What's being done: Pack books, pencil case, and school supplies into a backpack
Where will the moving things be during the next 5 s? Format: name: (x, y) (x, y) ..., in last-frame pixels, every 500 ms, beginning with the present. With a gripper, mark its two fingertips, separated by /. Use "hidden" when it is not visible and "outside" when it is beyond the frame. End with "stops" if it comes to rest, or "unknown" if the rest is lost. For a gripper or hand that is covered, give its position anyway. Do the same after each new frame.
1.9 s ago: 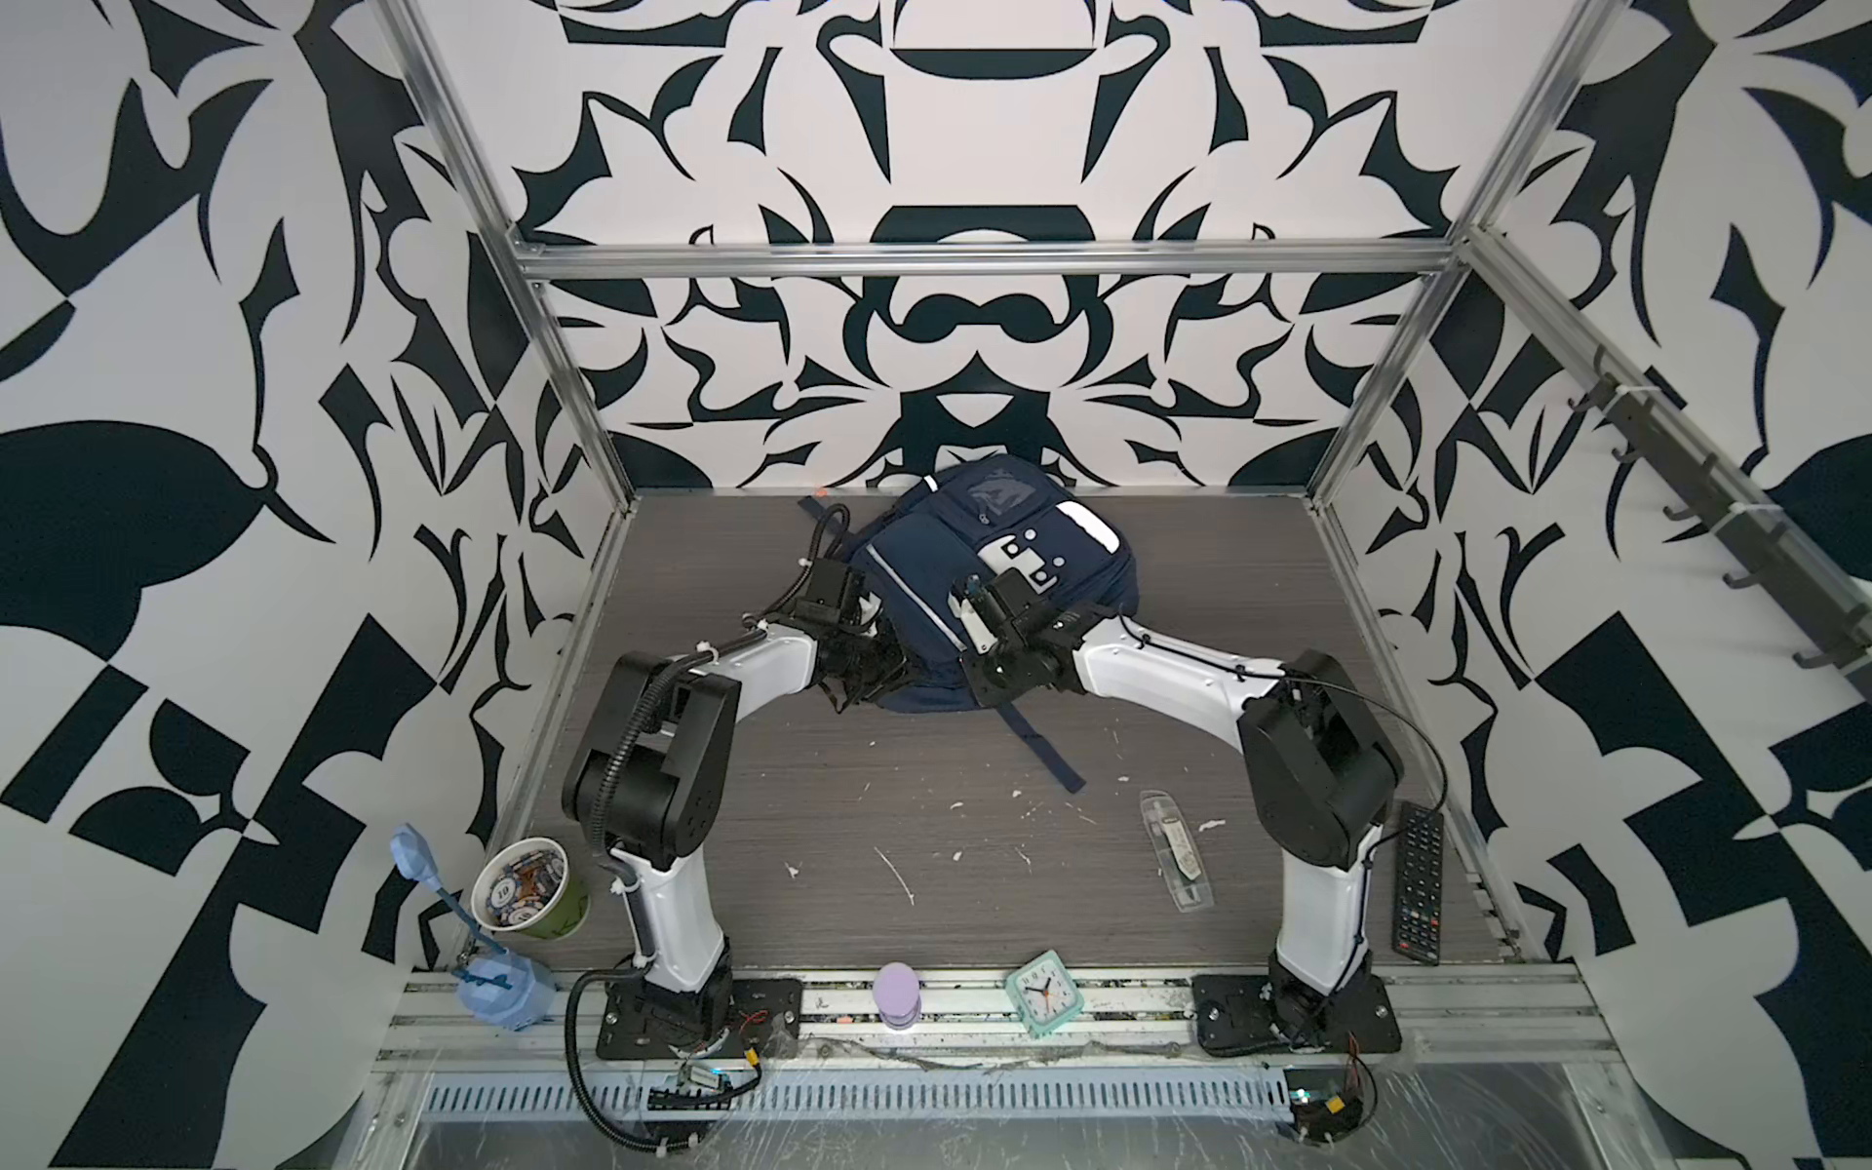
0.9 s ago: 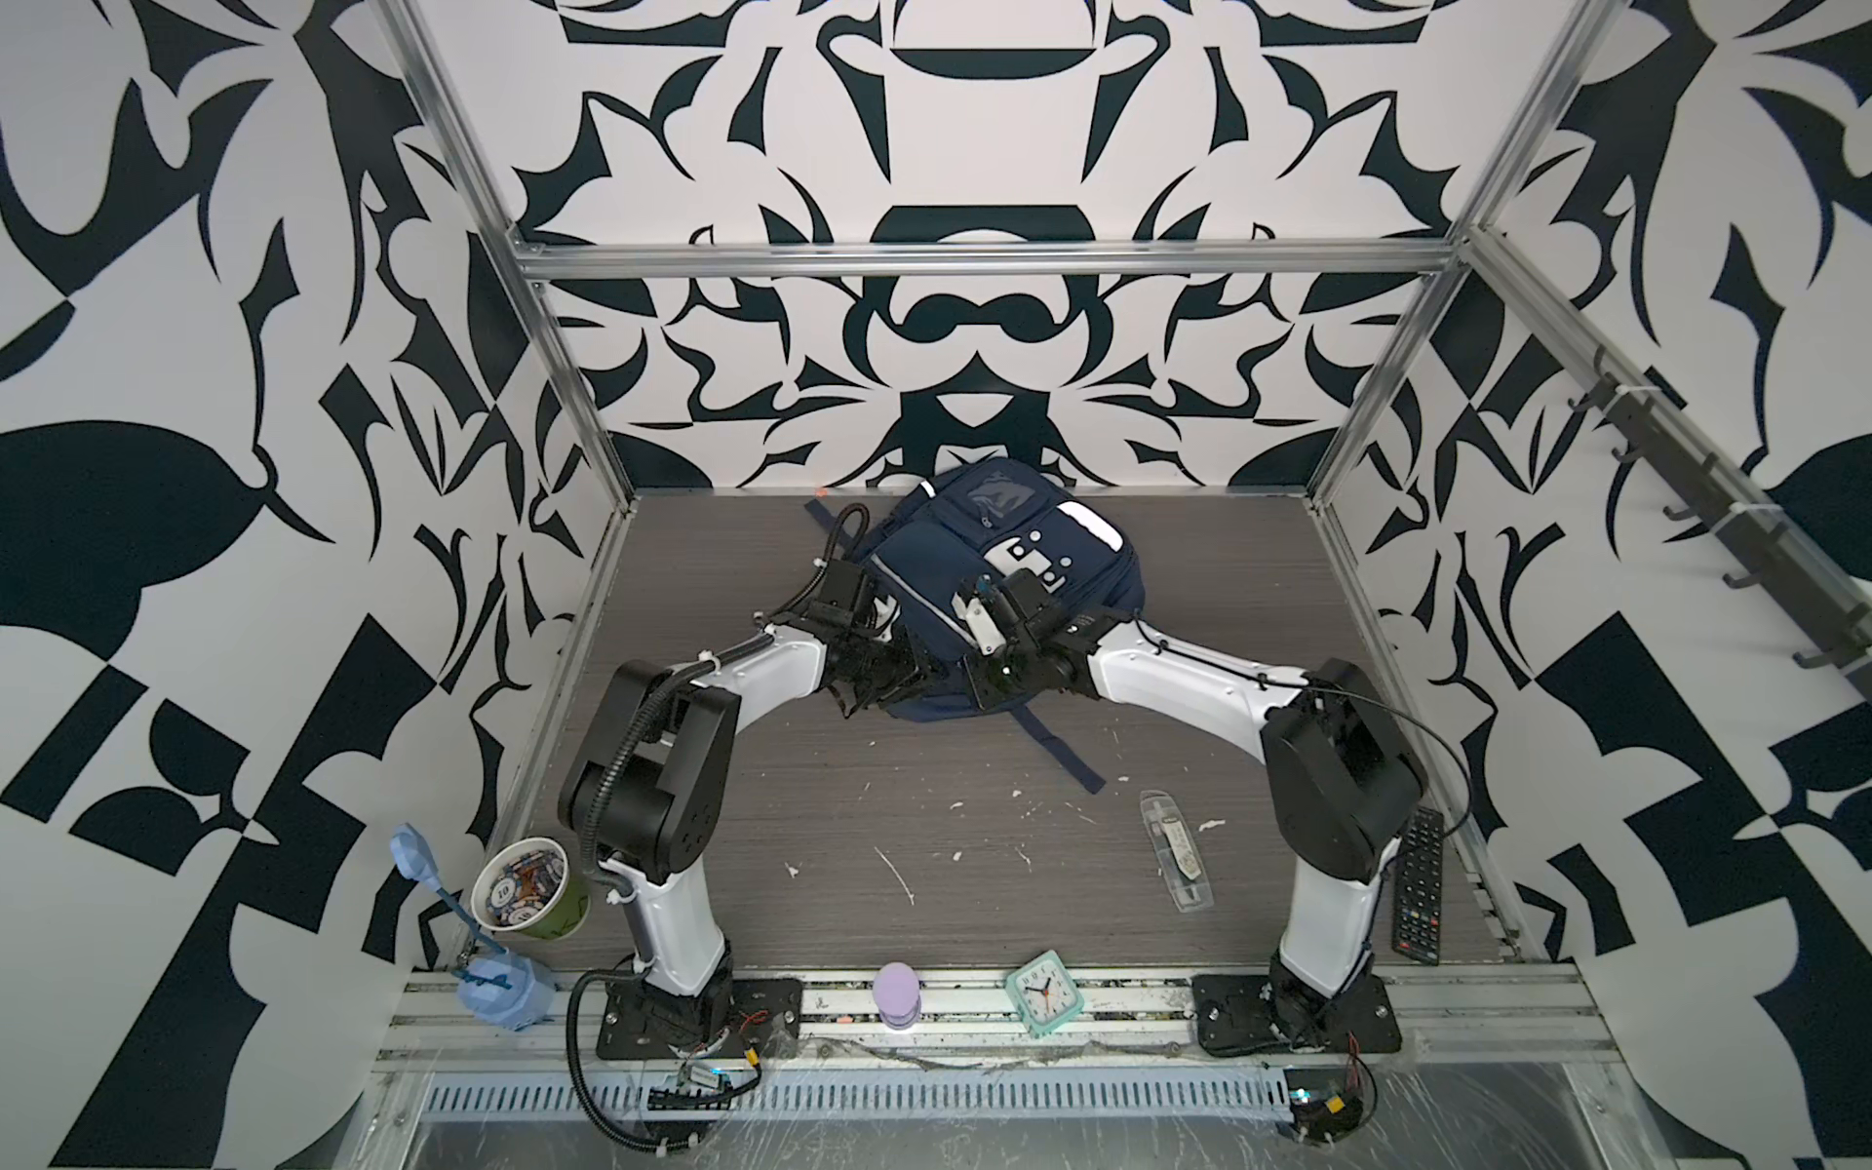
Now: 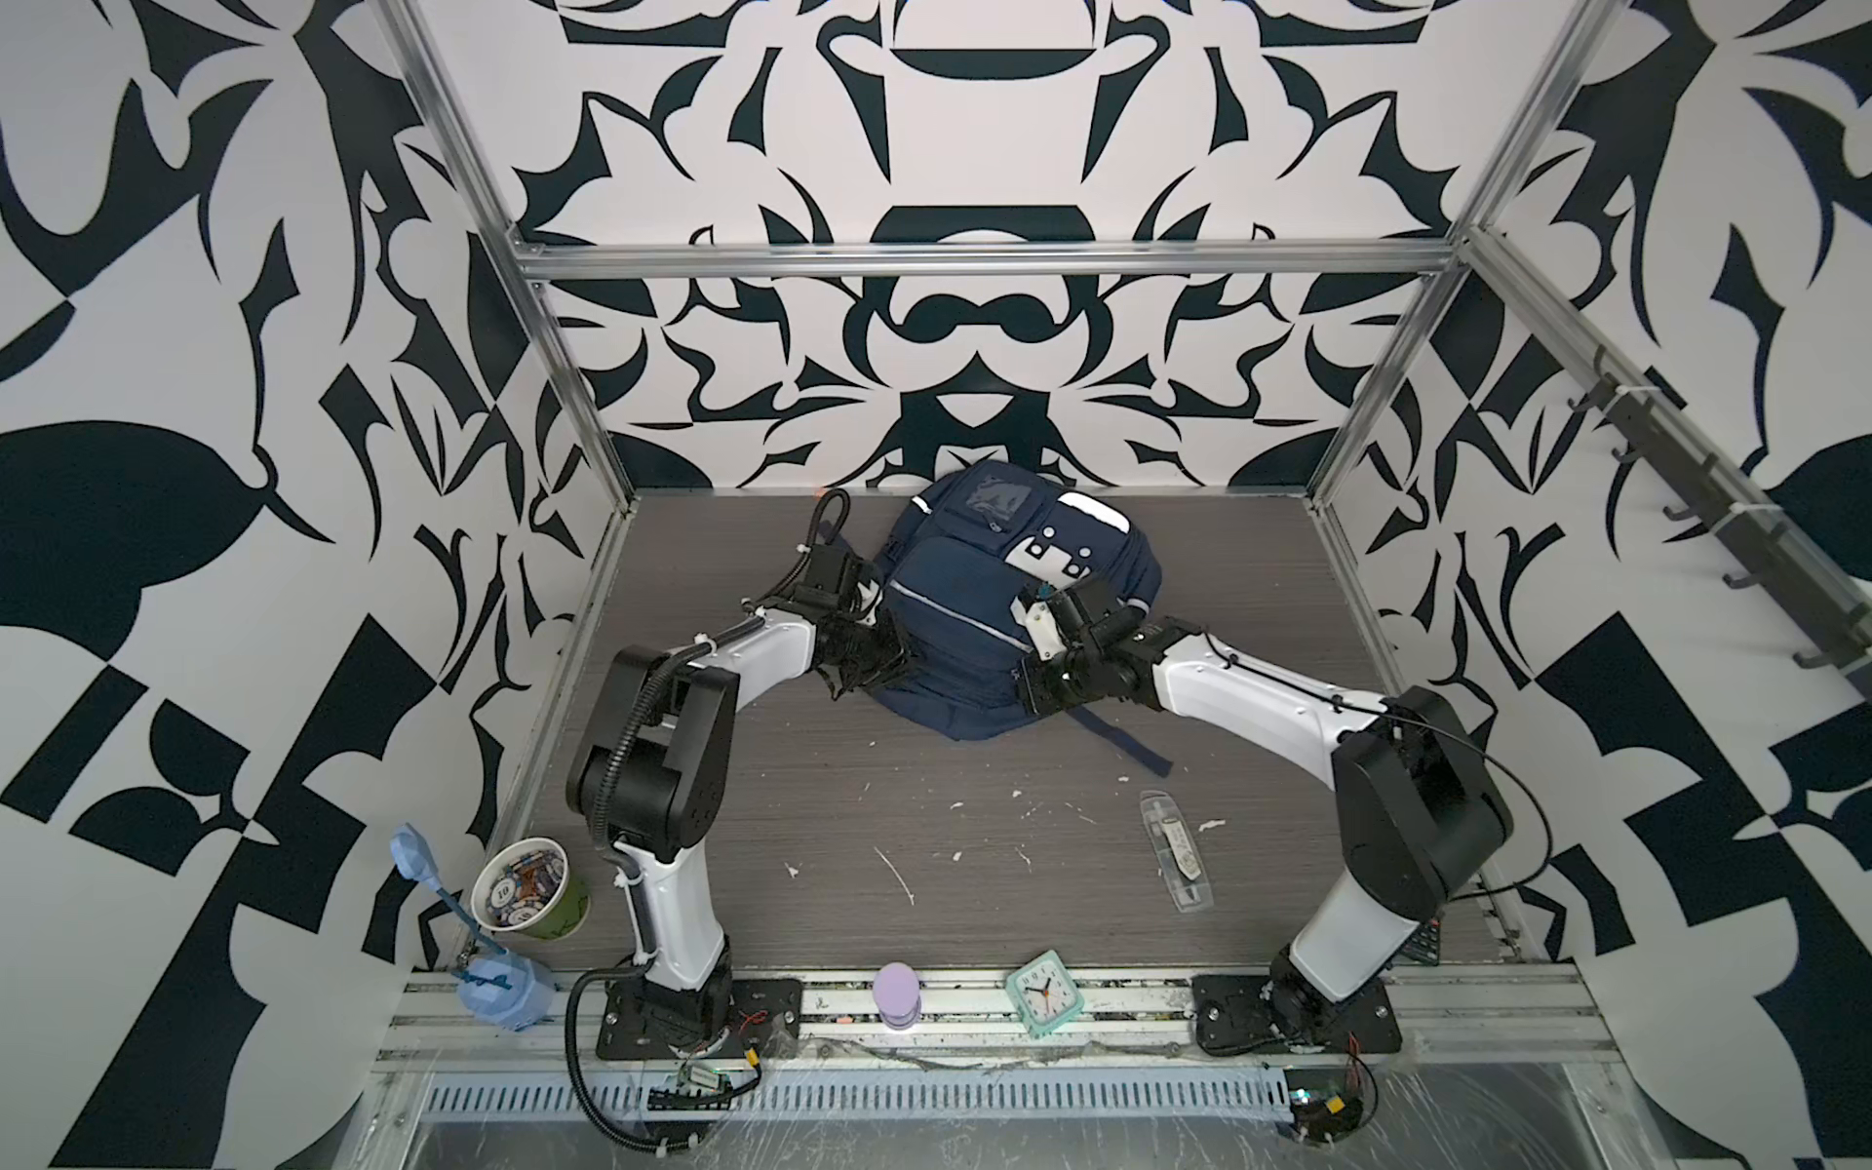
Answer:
navy blue backpack: (1006, 597) (1009, 597) (1016, 601) (1030, 607) (1046, 608) (1032, 610) (1008, 613) (982, 613) (971, 604) (983, 594) (992, 595)
left gripper: (898, 664)/(907, 652) (911, 670)/(919, 658) (909, 662)/(918, 650) (909, 641)/(917, 629) (939, 628)/(947, 616) (935, 640)/(944, 629) (912, 653)/(921, 642) (900, 670)/(909, 659) (923, 672)/(931, 660) (946, 655)/(955, 643) (940, 648)/(948, 637)
right gripper: (1033, 711)/(1024, 696) (981, 704)/(972, 690) (985, 693)/(976, 678) (1042, 694)/(1034, 679) (1075, 697)/(1066, 682) (1039, 699)/(1030, 684) (991, 693)/(982, 679) (965, 693)/(956, 678) (976, 688)/(968, 673) (989, 679)/(980, 665) (1008, 683)/(999, 668)

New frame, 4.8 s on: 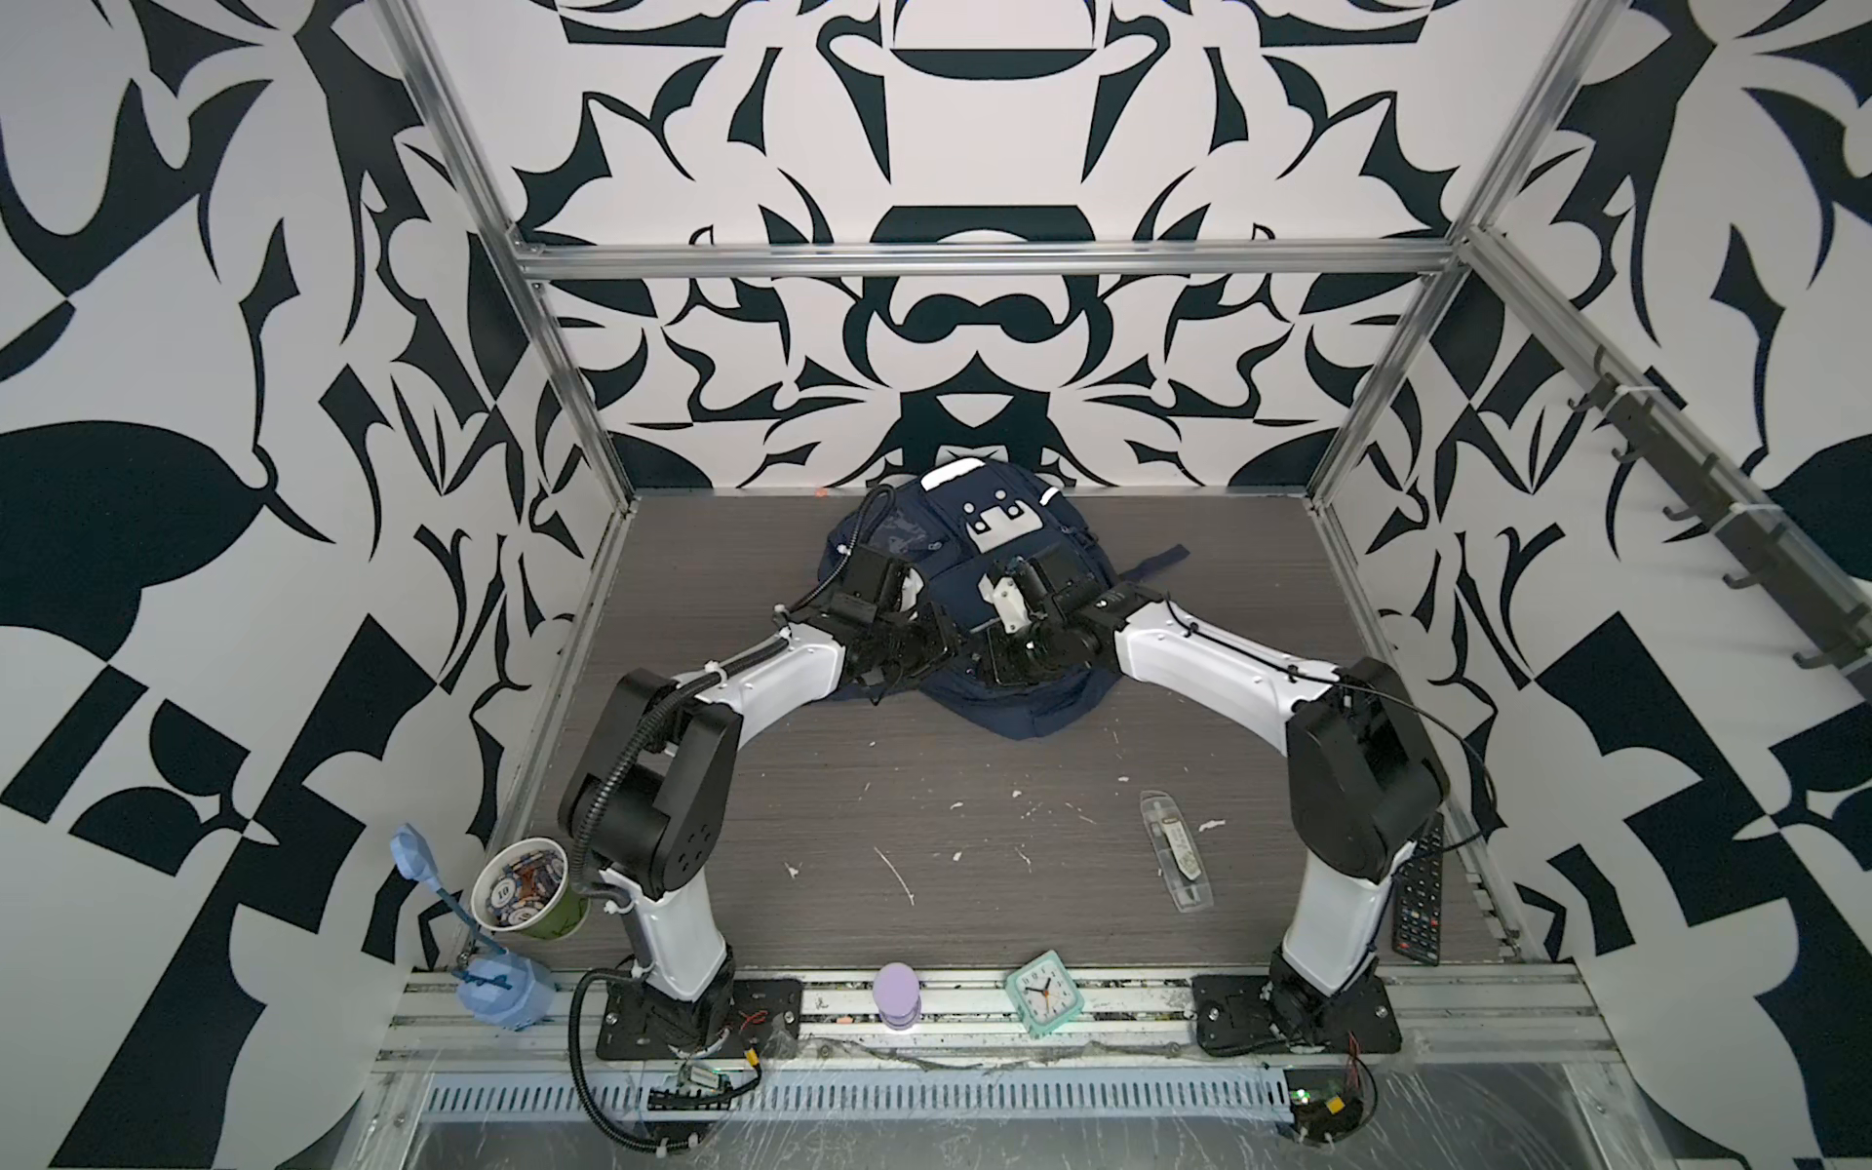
left gripper: (939, 658)/(948, 646) (941, 633)/(950, 622) (968, 617)/(977, 605) (956, 632)/(965, 620) (956, 632)/(965, 620) (925, 617)/(934, 605) (923, 612)/(932, 600) (927, 611)/(935, 600) (925, 613)/(934, 602) (948, 635)/(957, 622) (989, 671)/(997, 653)
right gripper: (989, 684)/(980, 670) (1036, 681)/(1028, 666) (1059, 684)/(1050, 670) (997, 673)/(989, 658) (986, 670)/(977, 655) (981, 665)/(972, 650) (980, 664)/(971, 649) (971, 655)/(962, 640) (984, 650)/(975, 636) (1030, 677)/(1024, 654) (1095, 723)/(1094, 687)

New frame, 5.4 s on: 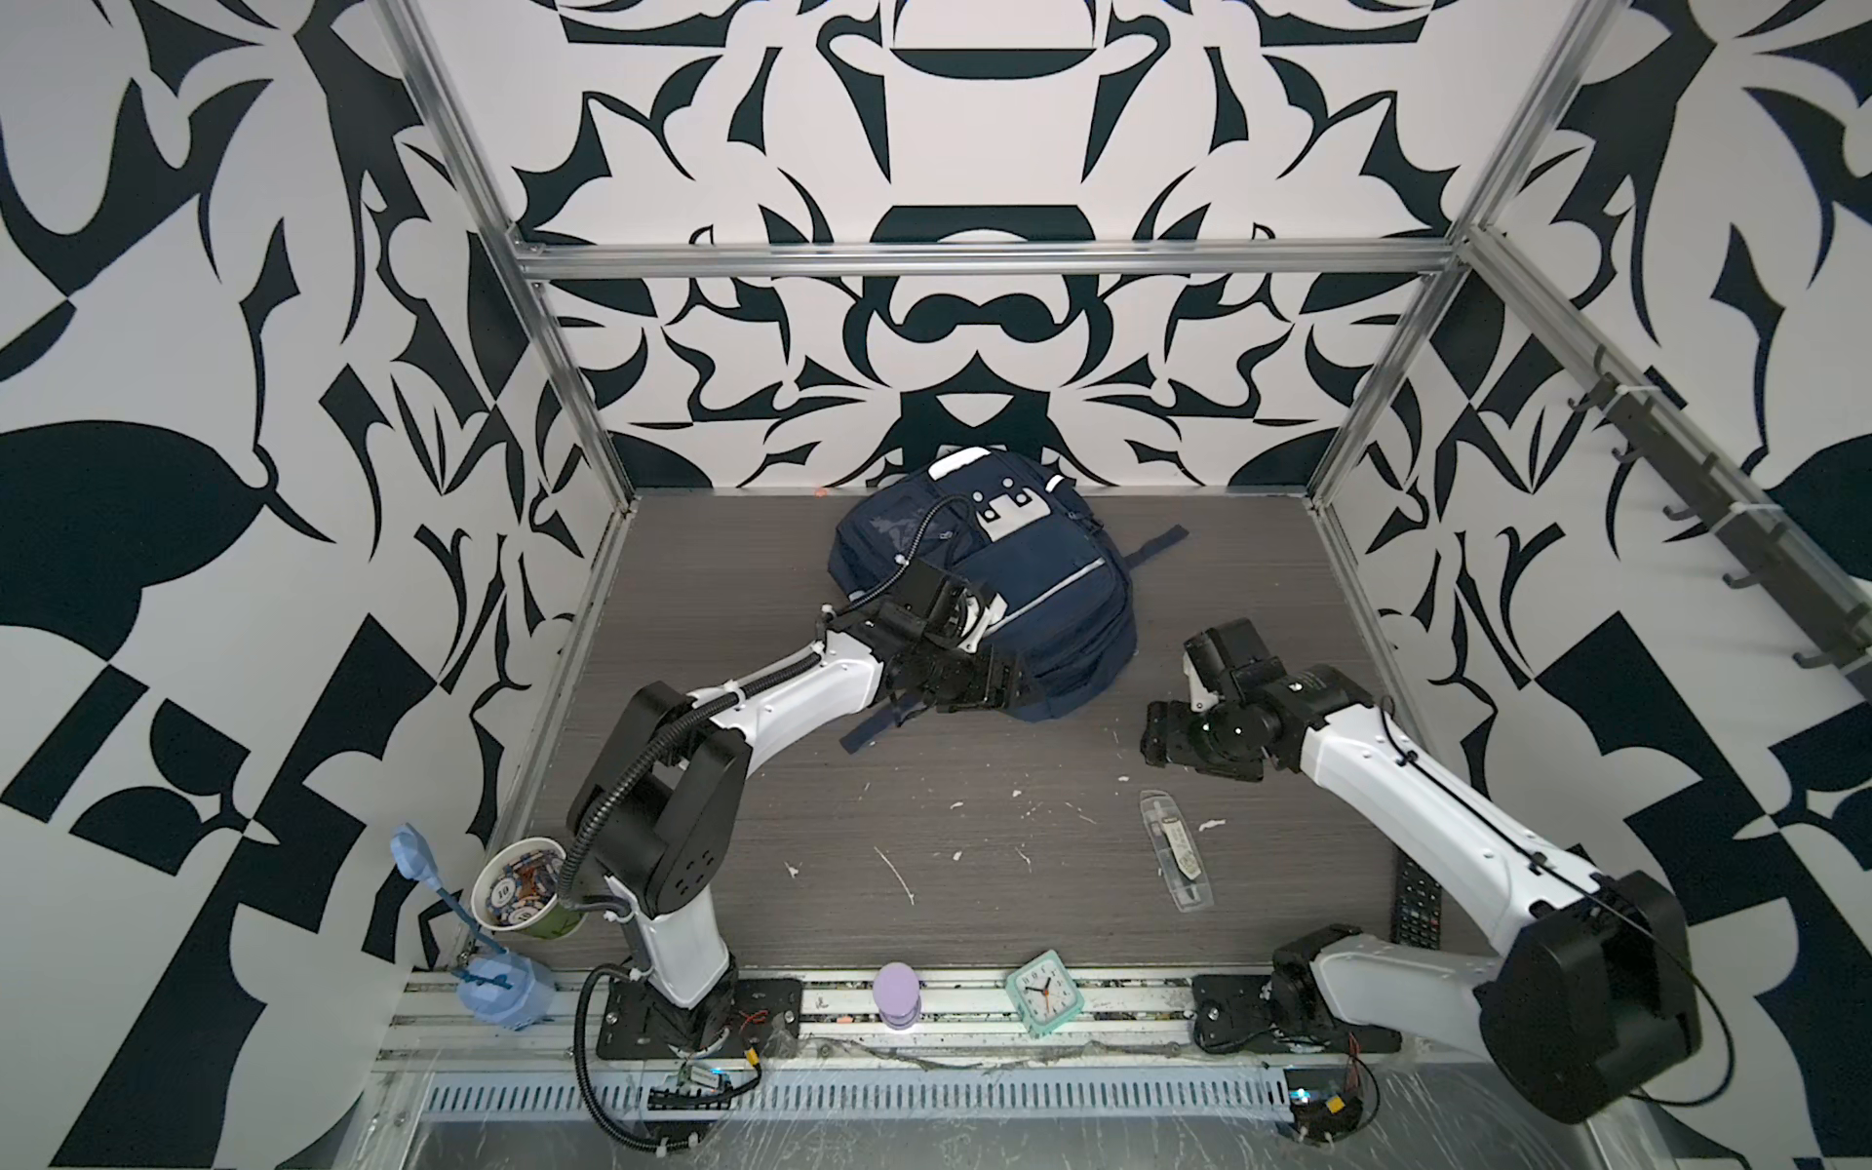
clear plastic pencil case: (1176, 851) (1176, 851) (1170, 852) (1154, 856) (1138, 859) (1121, 847) (1101, 796) (1097, 782) stops
left gripper: (1021, 699)/(1030, 679) (1046, 747)/(1055, 730) (1061, 776)/(1070, 762) (1060, 780)/(1069, 765) (1059, 783)/(1068, 768) (1054, 786)/(1063, 774) (1041, 792)/(1050, 780) (1062, 807)/(1075, 788) (1073, 810)/(1096, 802) (1081, 810)/(1113, 818) (1075, 809)/(1114, 828)
right gripper: (1147, 760)/(1150, 714) (1148, 799)/(1171, 785) (1144, 824)/(1179, 829) (1129, 828)/(1164, 834) (1114, 832)/(1149, 838) (1100, 820)/(1135, 826) (1085, 765)/(1118, 775) (1103, 745)/(1103, 733) (1138, 742)/(1129, 722) (1174, 741)/(1166, 717) (1193, 745)/(1184, 718)

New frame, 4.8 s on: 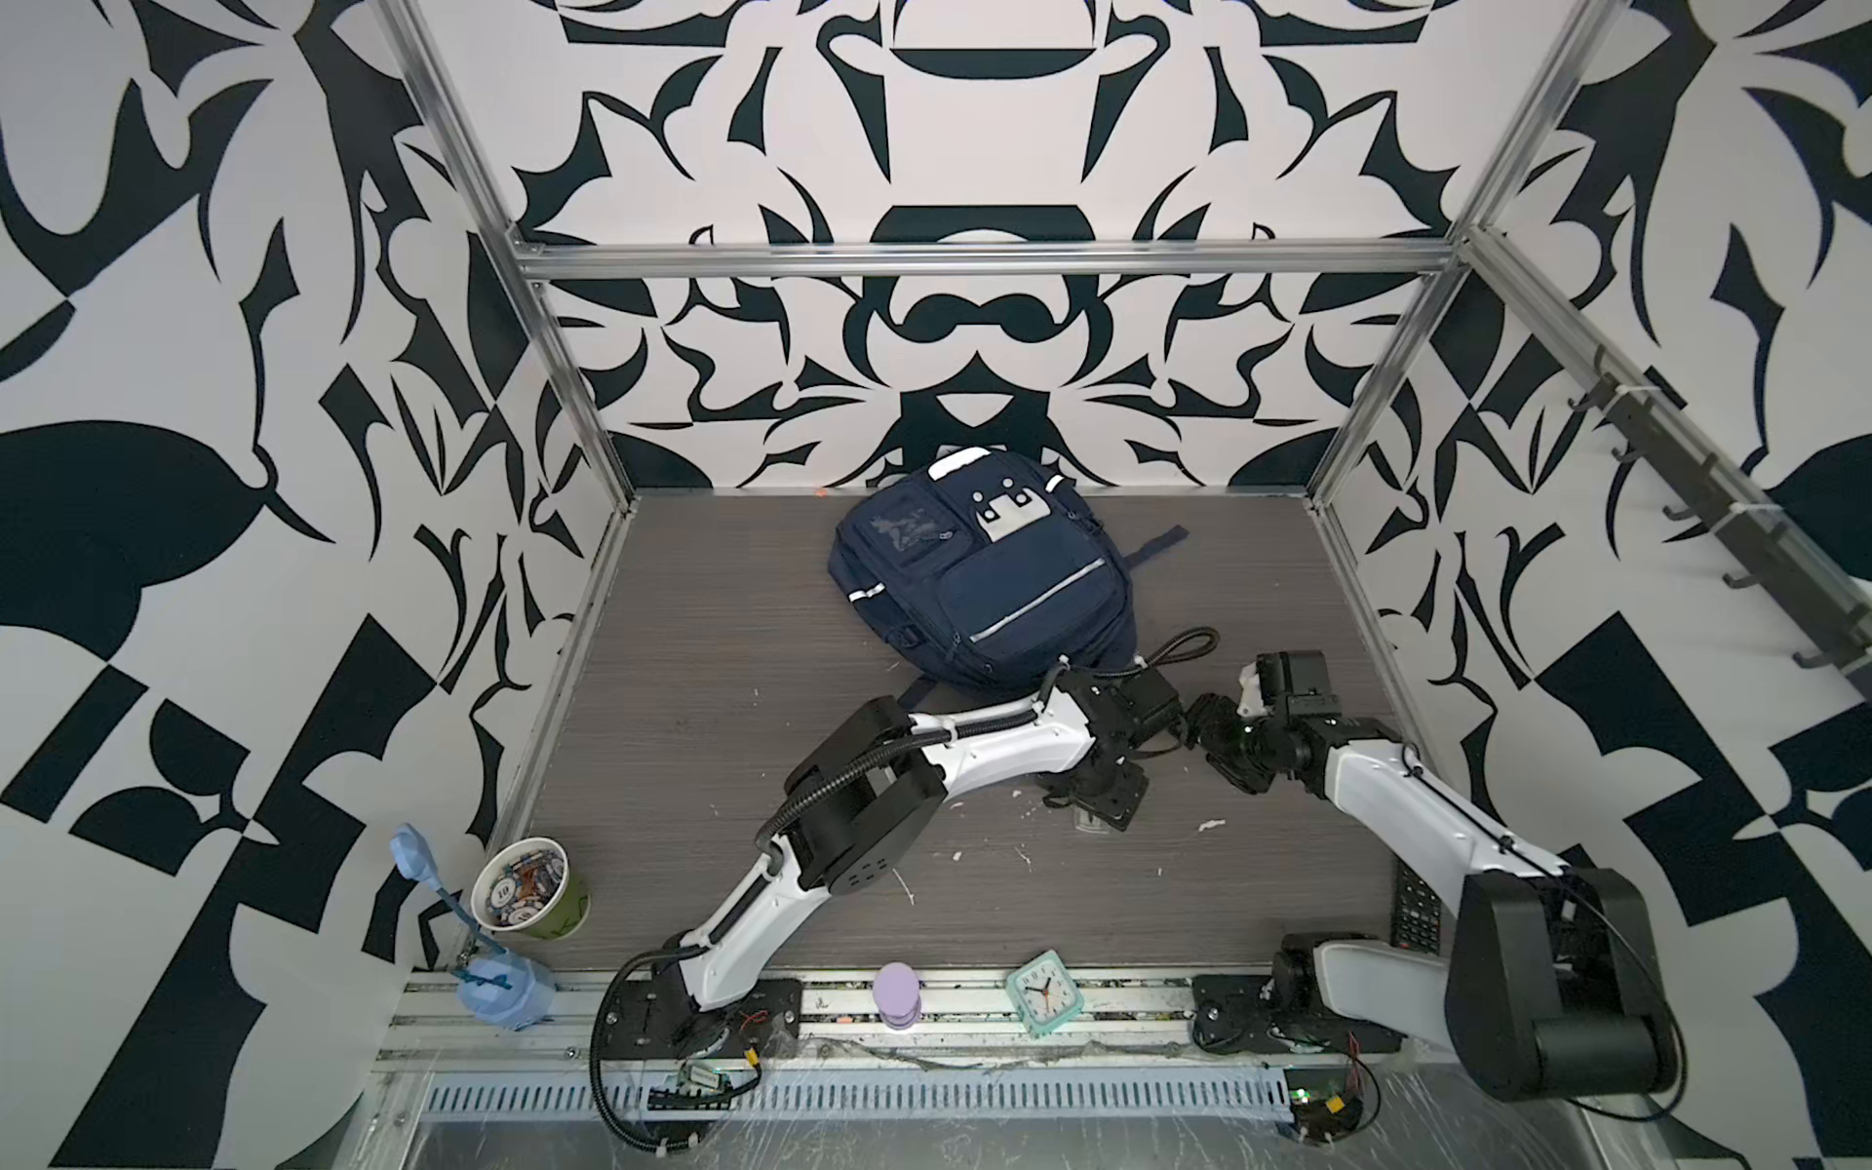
clear plastic pencil case: (1100, 781) (1094, 775) (1094, 775) (1096, 765) (1099, 752) (1096, 741) (1094, 733) (1114, 679) (1123, 661) (1116, 661) hidden
left gripper: (1085, 810)/(1123, 828) (1059, 807)/(1100, 828) (1059, 807)/(1100, 828) (1073, 804)/(1105, 811) (1093, 799)/(1113, 788) (1091, 788)/(1109, 773) (1064, 748)/(1082, 731) (1050, 698)/(1068, 687) (1042, 684)/(1059, 676) (1046, 660)/(1061, 649) (1042, 644)/(1056, 633)
right gripper: (1196, 740)/(1188, 714) (1188, 752)/(1179, 725) (1190, 752)/(1182, 725) (1162, 754)/(1154, 728) (1127, 757)/(1121, 731) (1116, 745)/(1110, 725) (1107, 726)/(1104, 708) (1125, 672)/(1122, 655) (1135, 655)/(1132, 638) (1128, 655)/(1125, 638) (1106, 640)/(1103, 622)

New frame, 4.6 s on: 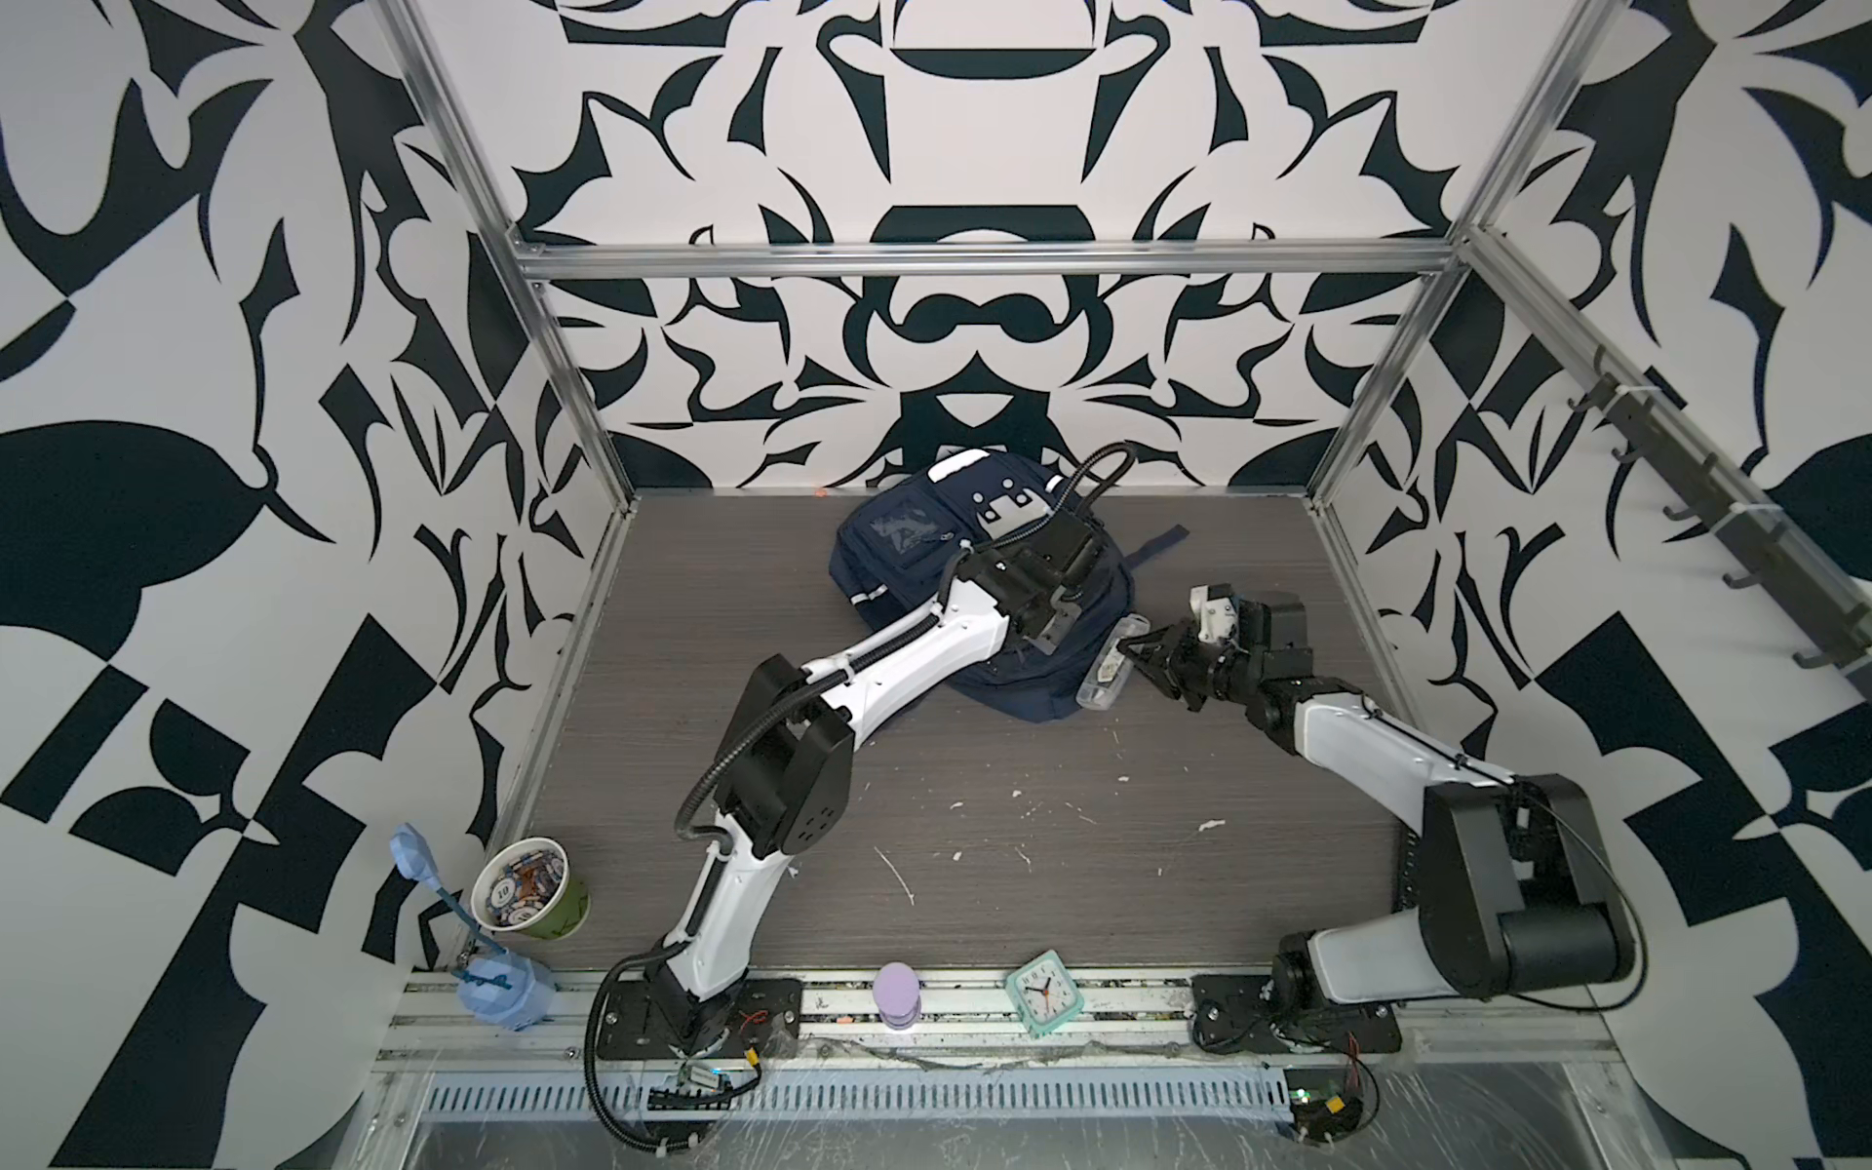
left gripper: (1044, 649)/(1059, 638) (1041, 642)/(1055, 632) (1037, 635)/(1052, 626) (1041, 629)/(1056, 620) (1054, 624)/(1069, 615) (1062, 631)/(1076, 620) (1009, 627)/(1022, 615) (978, 636)/(989, 625) (968, 658)/(979, 646) stops
right gripper: (1123, 655)/(1120, 638) (1100, 634)/(1097, 617) (1077, 614)/(1074, 596) (1080, 615)/(1076, 597) (1113, 640)/(1107, 623) (1096, 686)/(1090, 669) (1056, 701)/(1050, 685) (1031, 701)/(1025, 686) (1018, 701)/(1012, 686) stops

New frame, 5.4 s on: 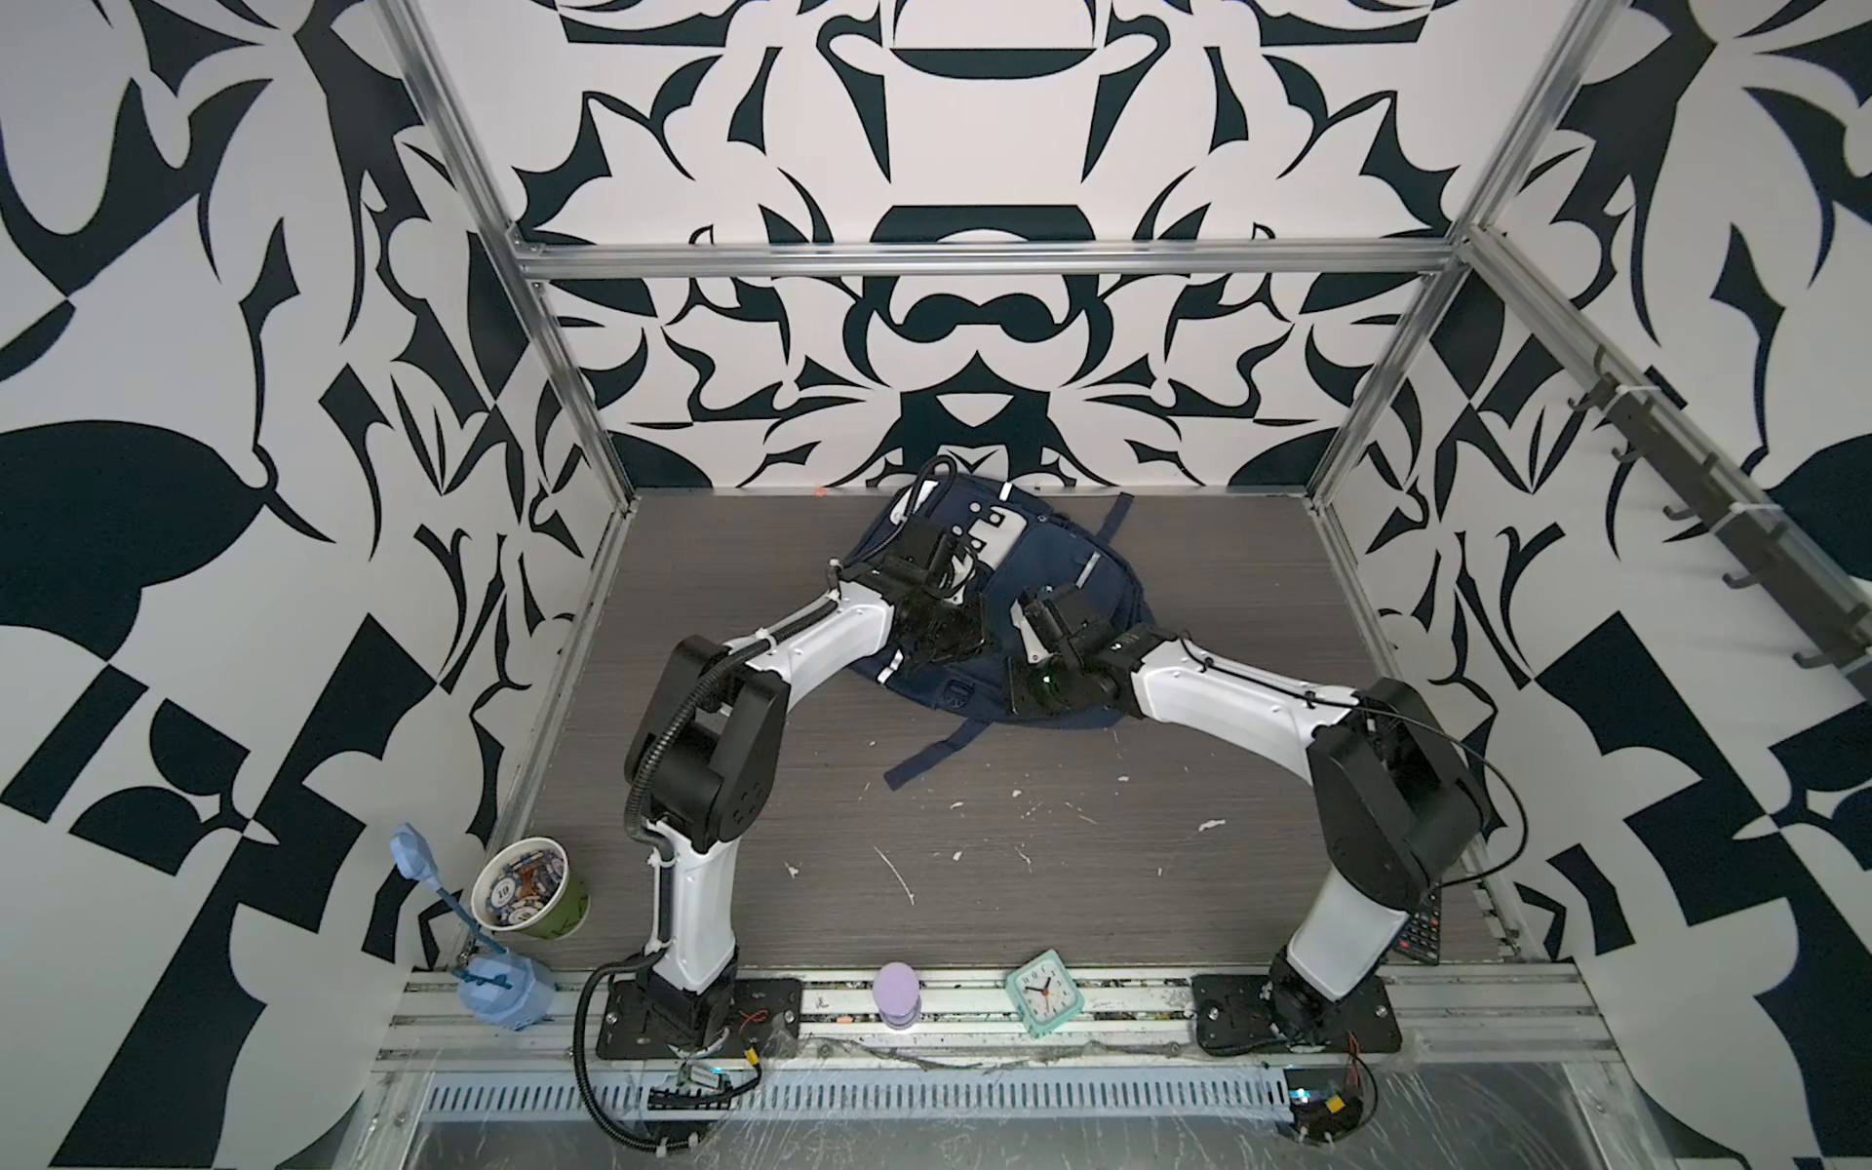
left gripper: (971, 655)/(983, 643) (977, 655)/(989, 643) (943, 636)/(955, 624) (921, 622)/(932, 610) (930, 647)/(941, 635) (949, 685)/(961, 673) (931, 675)/(943, 663) (903, 656)/(915, 644) (894, 615)/(906, 604) (892, 597)/(903, 585) (895, 632)/(907, 620)
right gripper: (1018, 711)/(1012, 696) (1044, 720)/(1038, 705) (1073, 718)/(1068, 704) (1079, 721)/(1073, 706) (1059, 731)/(1054, 716) (1034, 744)/(1028, 729) (1041, 734)/(1035, 720) (1058, 718)/(1052, 703) (1033, 732)/(1026, 718) (1001, 749)/(992, 735) (997, 746)/(989, 731)

